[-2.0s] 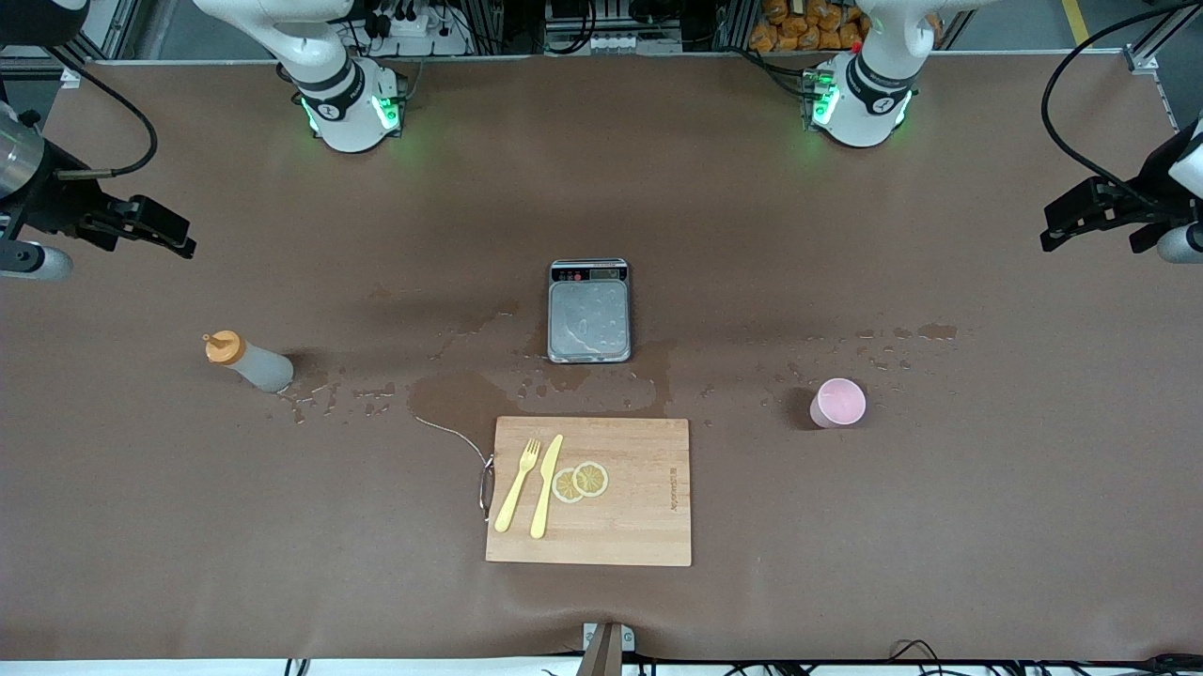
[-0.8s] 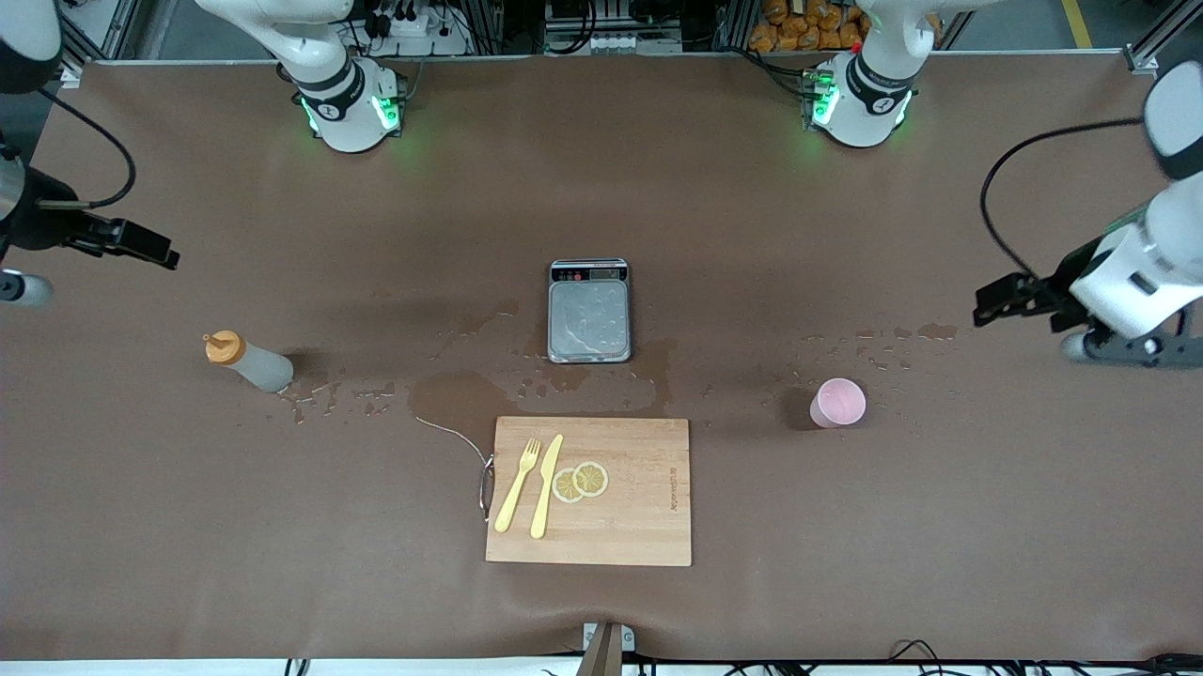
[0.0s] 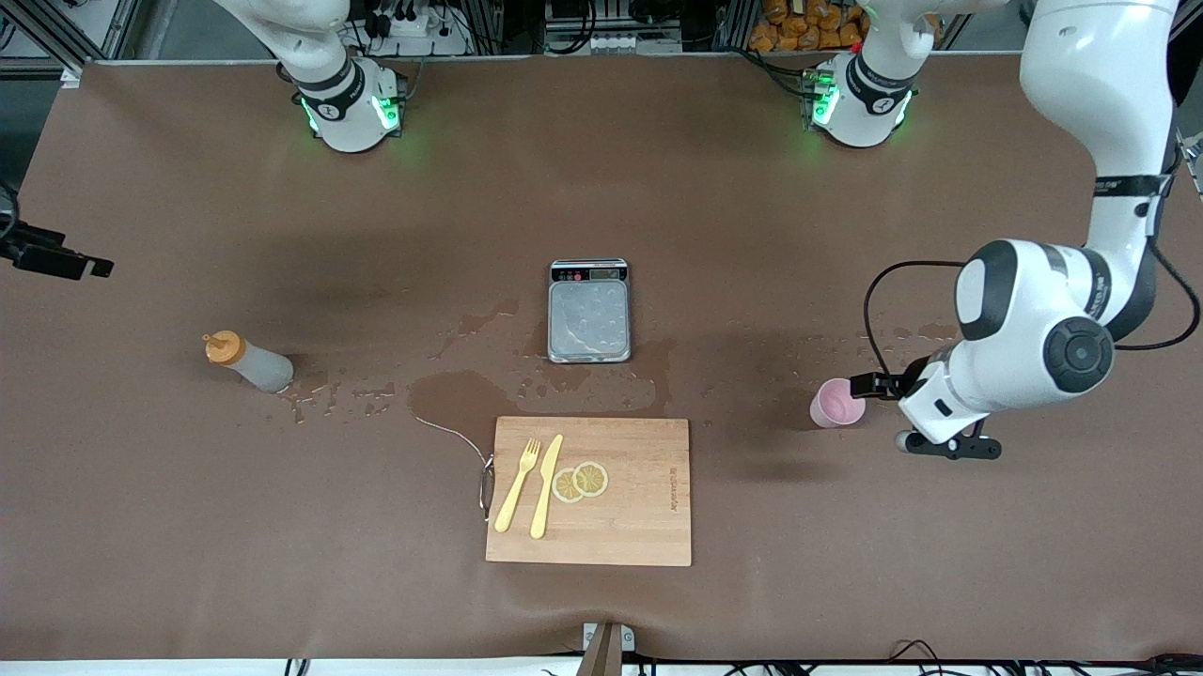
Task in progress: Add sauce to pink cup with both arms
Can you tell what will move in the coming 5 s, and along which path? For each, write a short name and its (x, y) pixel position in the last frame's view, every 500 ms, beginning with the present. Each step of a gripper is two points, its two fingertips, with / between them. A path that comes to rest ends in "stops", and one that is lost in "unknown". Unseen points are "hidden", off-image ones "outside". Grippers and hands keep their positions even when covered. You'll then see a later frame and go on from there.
pink cup: (836, 404) (836, 404) (836, 404) (836, 396) (807, 393) (702, 345) (596, 296) (588, 302) (588, 309) stops
robot's left gripper: (856, 393)/(911, 398) (845, 399)/(895, 401) (839, 393)/(875, 394) (853, 401)/(855, 401) (822, 399)/(824, 399) (690, 329)/(692, 329) (601, 297)/(603, 297) (603, 305)/(605, 305) (601, 309)/(603, 309) (593, 326)/(631, 321) (696, 309)/(757, 292)
robot's right gripper: (64, 243)/(108, 269) (67, 245)/(89, 288) (112, 251)/(114, 301) (135, 272)/(128, 324) (176, 295)/(166, 345) (200, 303)/(192, 352) (216, 324)/(206, 372) (237, 335)/(226, 383) (250, 342)/(241, 390) (262, 344)/(254, 391) (266, 352)/(261, 382)

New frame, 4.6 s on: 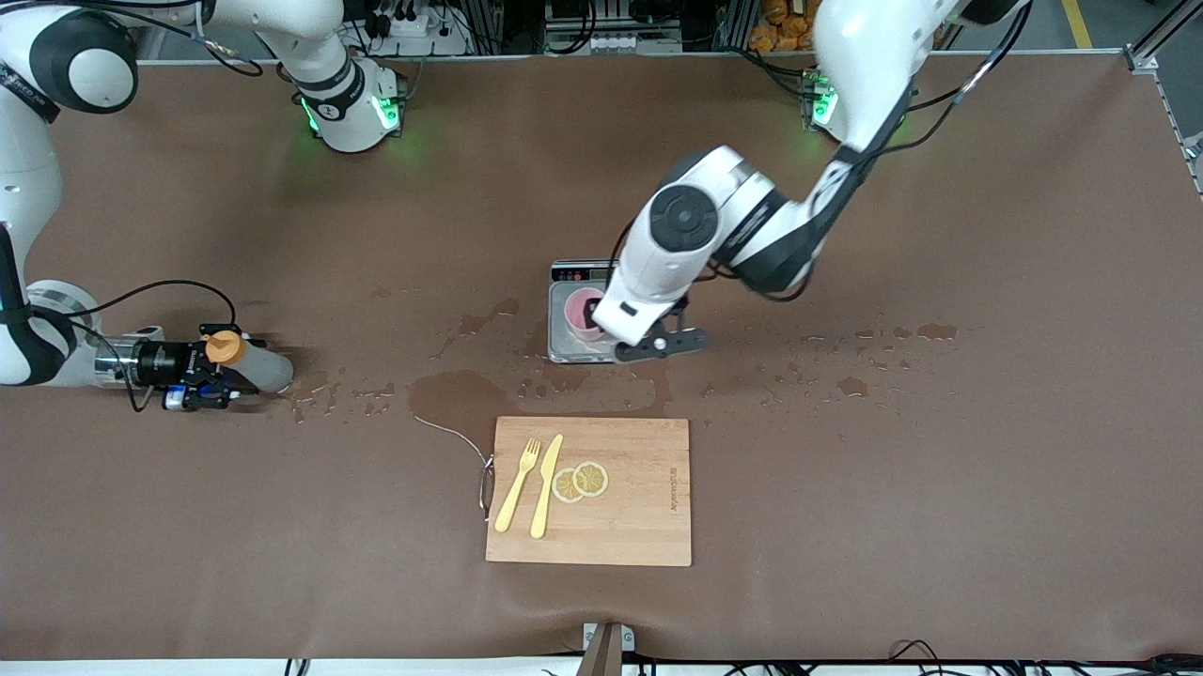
sauce bottle with orange cap: (252, 362) (250, 367) (248, 372) (235, 380) (258, 381) (320, 381) (378, 366) (427, 342) (440, 318) (448, 302) (453, 289)
robot's left gripper: (601, 326)/(646, 319) (715, 316)/(777, 299) (825, 357)/(887, 339) (852, 304)/(922, 292) (946, 251)/(1027, 255) (990, 231)/(1069, 238) (946, 227)/(1024, 236) (958, 228)/(1035, 234) (970, 230)/(1046, 235) (961, 228)/(1035, 233) (960, 228)/(1035, 233)
robot's right gripper: (263, 344)/(255, 390) (266, 353)/(260, 383) (265, 356)/(262, 389) (245, 363)/(247, 399) (273, 362)/(278, 401) (323, 362)/(326, 400) (375, 346)/(376, 384) (430, 322)/(428, 357) (446, 297)/(444, 329) (444, 281)/(441, 313) (449, 261)/(445, 292)

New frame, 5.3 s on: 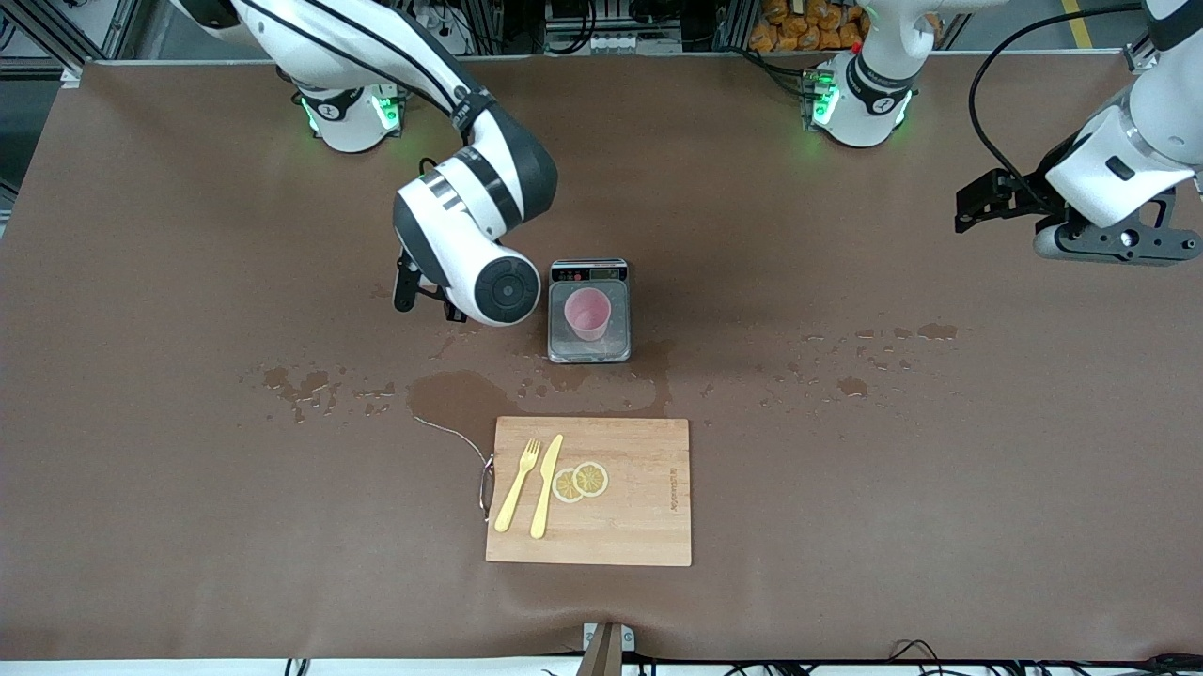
sauce bottle with orange cap: hidden (466, 269) (468, 269) (465, 276) (465, 280) (467, 283) (463, 290) (444, 309) (431, 316) (399, 318) (367, 321)
robot's left gripper: (959, 227)/(1033, 233) (955, 224)/(1028, 230) (952, 223)/(1025, 229) (963, 225)/(1036, 229) (958, 224)/(1031, 229) (948, 229)/(1020, 234) (923, 233)/(993, 237) (892, 241)/(958, 242) (792, 276)/(853, 264) (743, 292)/(802, 275) (678, 306)/(735, 288)
robot's right gripper: (455, 253)/(449, 284) (454, 246)/(448, 277) (457, 236)/(451, 267) (449, 256)/(442, 282) (453, 263)/(447, 286) (454, 263)/(448, 286) (453, 271)/(448, 295) (440, 288)/(434, 313) (429, 294)/(425, 319) (401, 292)/(399, 318) (368, 300)/(369, 327)

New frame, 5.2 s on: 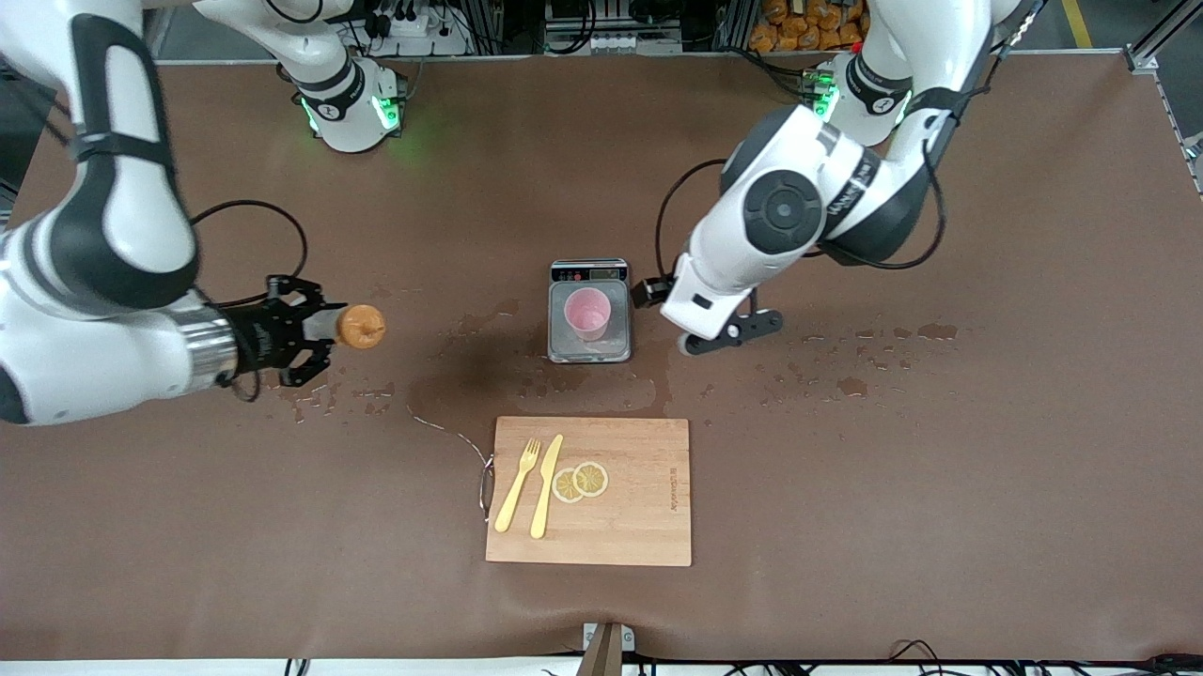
pink cup: (588, 314) (588, 314) (588, 314) (588, 314) (588, 314) (592, 323) (694, 382) (771, 406) (795, 399) (819, 393) (820, 392)
sauce bottle with orange cap: (342, 327) (277, 332) (226, 336) (227, 342) (241, 346) stops
robot's left gripper: (650, 301)/(707, 285) (593, 293)/(646, 280) (586, 307)/(636, 293) (585, 315)/(634, 301) (597, 317)/(616, 311) (605, 322)/(607, 322) (708, 375)/(710, 374) (822, 406)/(824, 405) (827, 389)/(830, 388) (843, 402)/(882, 386) (942, 322)/(1013, 315)
robot's right gripper: (346, 305)/(348, 332) (288, 315)/(295, 342) (242, 321)/(248, 346) (242, 329)/(246, 351) (255, 333)/(258, 352) (258, 338)/(261, 358) (243, 330)/(250, 374) (208, 324)/(223, 373) (181, 307)/(206, 361) (201, 260)/(245, 311) (171, 212)/(236, 243)

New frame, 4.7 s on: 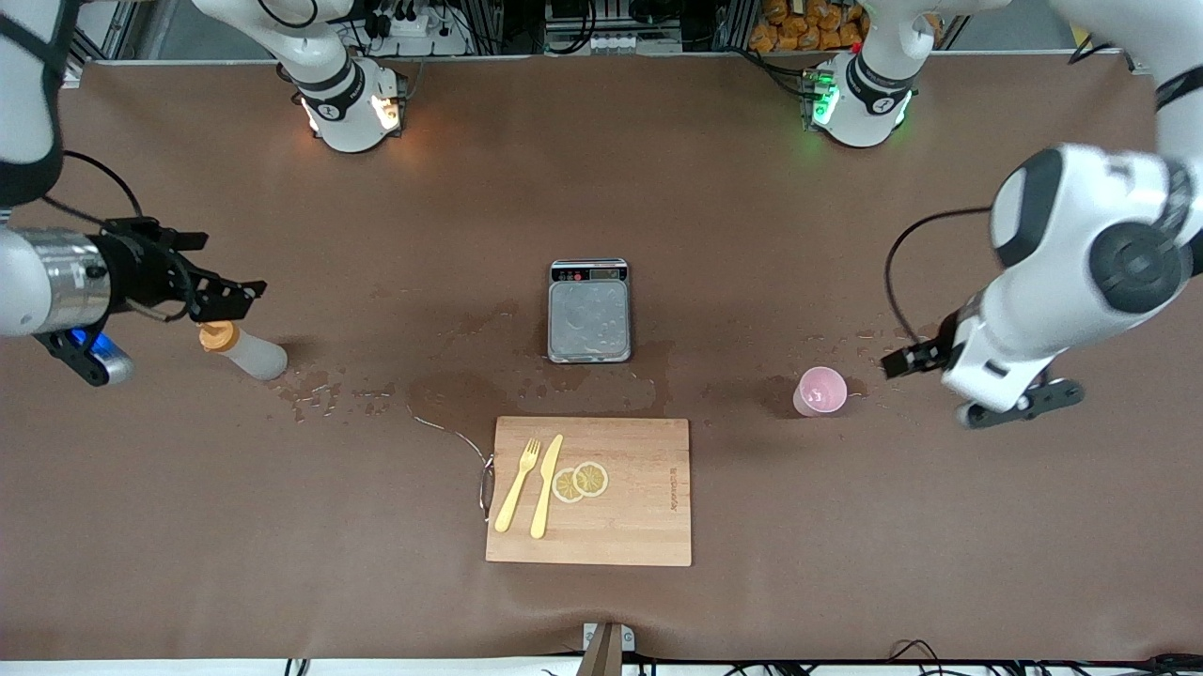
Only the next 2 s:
robot's left gripper: (891, 373)/(952, 356) (961, 274)/(1038, 273) (1024, 209)/(1109, 218) (992, 212)/(1072, 219) (985, 216)/(1064, 223)
robot's right gripper: (209, 242)/(262, 287) (116, 176)/(185, 195) (69, 184)/(142, 192) (61, 215)/(132, 225) (60, 222)/(131, 232)

